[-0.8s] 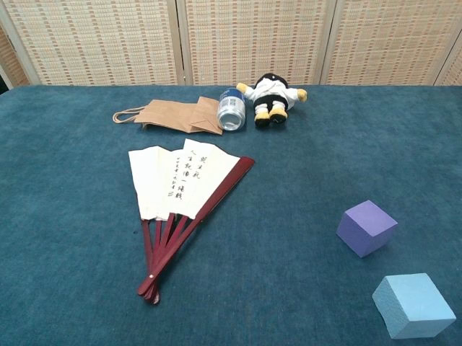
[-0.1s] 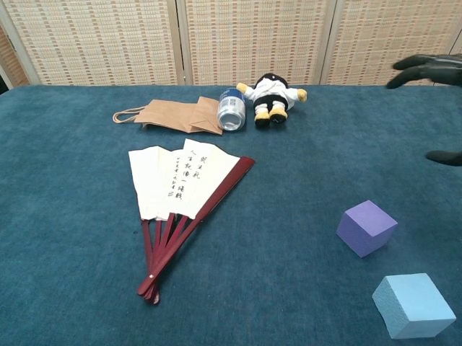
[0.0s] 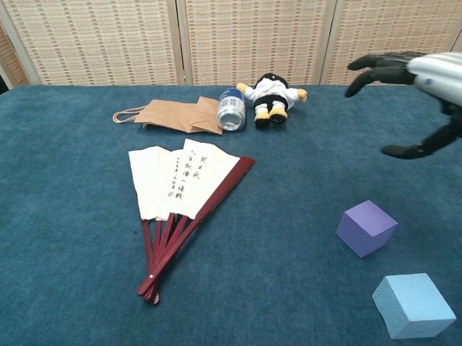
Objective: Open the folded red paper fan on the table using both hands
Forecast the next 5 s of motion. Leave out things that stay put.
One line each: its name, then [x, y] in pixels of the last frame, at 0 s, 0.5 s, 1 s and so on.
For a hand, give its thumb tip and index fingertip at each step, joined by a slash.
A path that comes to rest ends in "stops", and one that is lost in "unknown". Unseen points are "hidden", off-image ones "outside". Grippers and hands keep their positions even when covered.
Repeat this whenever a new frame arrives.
red and white paper folding fan: [180, 197] [180, 197] [180, 197] [180, 197] [177, 189] [167, 150] [149, 85] [115, 81] [105, 88] [105, 87] [104, 80]
light blue cube: [412, 306] [412, 306] [412, 306] [410, 306] [404, 300] [406, 312] stops
left robot hand: outside outside outside outside outside outside [0, 144]/[14, 114] [58, 125]/[67, 89] [69, 119]/[58, 97] [39, 106]/[38, 92] [16, 96]/[22, 88]
right robot hand: [383, 150]/[346, 95] [289, 172]/[264, 142] [236, 213]/[211, 185] [210, 220]/[197, 202] [200, 200]/[195, 190] [192, 134]/[189, 128] [162, 55]/[158, 37] [110, 43]/[108, 27] [91, 51]/[91, 34] [102, 32]/[101, 15] [117, 14]/[115, 0]

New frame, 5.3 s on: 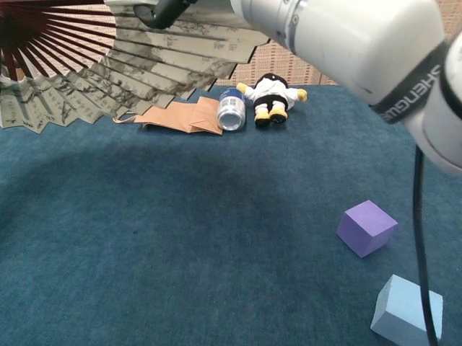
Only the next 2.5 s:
red and white paper folding fan: [97, 60] [125, 94] [130, 131] [141, 169] [182, 194] [200, 207]
left robot hand: outside outside [6, 156]/[10, 113] [7, 200]/[17, 141] outside outside
right robot hand: [136, 9]/[134, 0] [170, 62]/[164, 48] [194, 116]/[176, 105] [222, 166]/[168, 112] [301, 216]/[232, 146] [366, 230]/[289, 158]

